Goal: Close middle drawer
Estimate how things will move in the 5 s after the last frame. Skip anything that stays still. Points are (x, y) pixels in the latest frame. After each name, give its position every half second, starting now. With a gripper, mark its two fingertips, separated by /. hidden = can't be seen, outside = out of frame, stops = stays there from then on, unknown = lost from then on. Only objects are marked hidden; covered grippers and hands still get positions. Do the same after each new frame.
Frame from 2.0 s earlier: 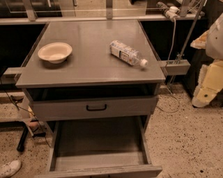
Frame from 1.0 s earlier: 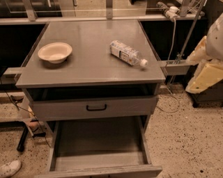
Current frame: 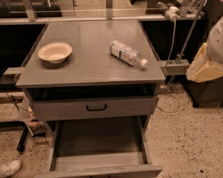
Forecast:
robot gripper: (187, 73)/(187, 78) (185, 100)/(186, 106) (176, 138)/(178, 144) (172, 156)/(173, 161) (160, 175)/(161, 177) (151, 177)/(152, 177) outside outside outside outside outside

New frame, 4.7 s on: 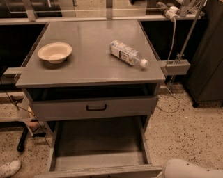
grey drawer with black handle: (99, 149) (99, 149) (99, 149) (99, 148) (99, 147) (99, 145) (99, 142) (99, 139) (99, 137) stops
robot gripper: outside outside (127, 177)/(128, 177) (125, 176)/(126, 177) (124, 176)/(126, 177) (125, 175)/(125, 177) (132, 168)/(122, 177) (139, 161)/(120, 177) (137, 163)/(120, 177) (133, 167)/(121, 177) (123, 172)/(124, 175)

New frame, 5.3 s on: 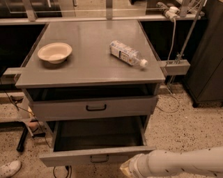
grey drawer with black handle: (99, 136) (99, 136) (99, 136) (99, 134) (99, 133) (99, 131) (99, 126) (99, 124) stops
robot gripper: (120, 167)/(121, 170) (117, 160)/(117, 163) (114, 156)/(115, 158) (114, 155)/(114, 158) (116, 153)/(112, 160) (121, 148)/(110, 164) (127, 142)/(106, 173) (122, 147)/(109, 165) (117, 152)/(112, 160) (114, 153)/(114, 155) (115, 147)/(115, 149)

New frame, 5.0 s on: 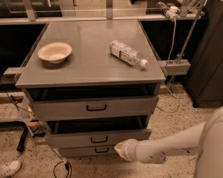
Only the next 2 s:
grey drawer with black handle: (99, 123) (99, 123) (99, 122) (99, 119) (99, 119)
robot gripper: (115, 147)/(115, 149) (115, 142)/(115, 144) (114, 137)/(114, 139) (113, 133)/(113, 135) (112, 131)/(112, 133)

